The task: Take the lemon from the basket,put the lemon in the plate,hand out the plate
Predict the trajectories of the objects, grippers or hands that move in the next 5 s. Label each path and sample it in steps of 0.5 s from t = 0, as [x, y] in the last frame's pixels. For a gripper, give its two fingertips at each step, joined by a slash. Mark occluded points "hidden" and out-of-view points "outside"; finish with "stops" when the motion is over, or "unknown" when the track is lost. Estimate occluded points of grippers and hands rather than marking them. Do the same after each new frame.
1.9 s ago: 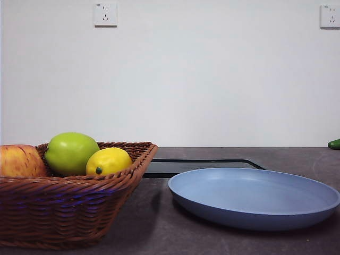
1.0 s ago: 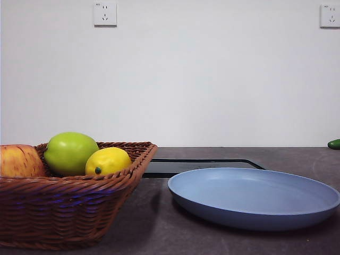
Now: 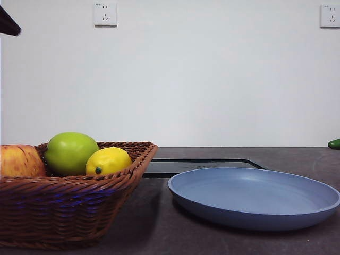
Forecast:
yellow lemon: [109, 165] [109, 165] [109, 165] [109, 165] [109, 165] [108, 165] [104, 164] [165, 79] [239, 86] [245, 101] [242, 111]
blue plate: [254, 198] [255, 198] [261, 197] [271, 168] [276, 149] [276, 145] [276, 144] [282, 145] [268, 129] [262, 126] [254, 130]
left gripper: [18, 34]/[20, 30] [46, 33]/[49, 29] [48, 35]/[52, 30] [57, 68]/[83, 44] [74, 122]/[112, 107] [86, 156]/[125, 152] [88, 165]/[124, 166] [147, 83]/[182, 71] [214, 86]/[261, 78] [220, 101]/[267, 96] [207, 90]/[245, 82]
right gripper: outside [311, 163]/[339, 175] [319, 196]/[336, 207] [334, 160]/[339, 171] [339, 138]/[339, 148] [339, 133]/[339, 143] [339, 132]/[339, 143] [339, 134]/[339, 145] [330, 126]/[339, 135] [327, 124]/[339, 132] [319, 125]/[329, 132]

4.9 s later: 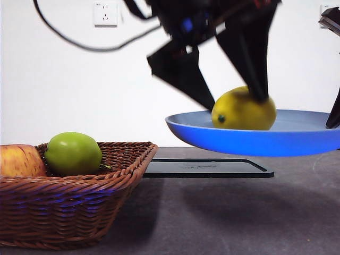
yellow lemon: [244, 112] [236, 108] [213, 138] [216, 153] stops
blue plate: [260, 132] [230, 123] [211, 144] [213, 160] stops
left gripper: [215, 111]/[262, 101] [177, 11]/[180, 8] [162, 1]/[166, 0] [162, 1]/[166, 0] outside [127, 15]/[131, 12] [79, 21]/[82, 17] [27, 43]/[30, 38] [12, 42]/[15, 37] [3, 41]/[6, 37] outside
right gripper: [328, 127]/[338, 135] [283, 116]/[293, 119] [251, 140]/[256, 144] [249, 157]/[263, 164] [270, 70]/[284, 75] outside outside [324, 39]/[327, 45] [325, 37]/[328, 42] stops

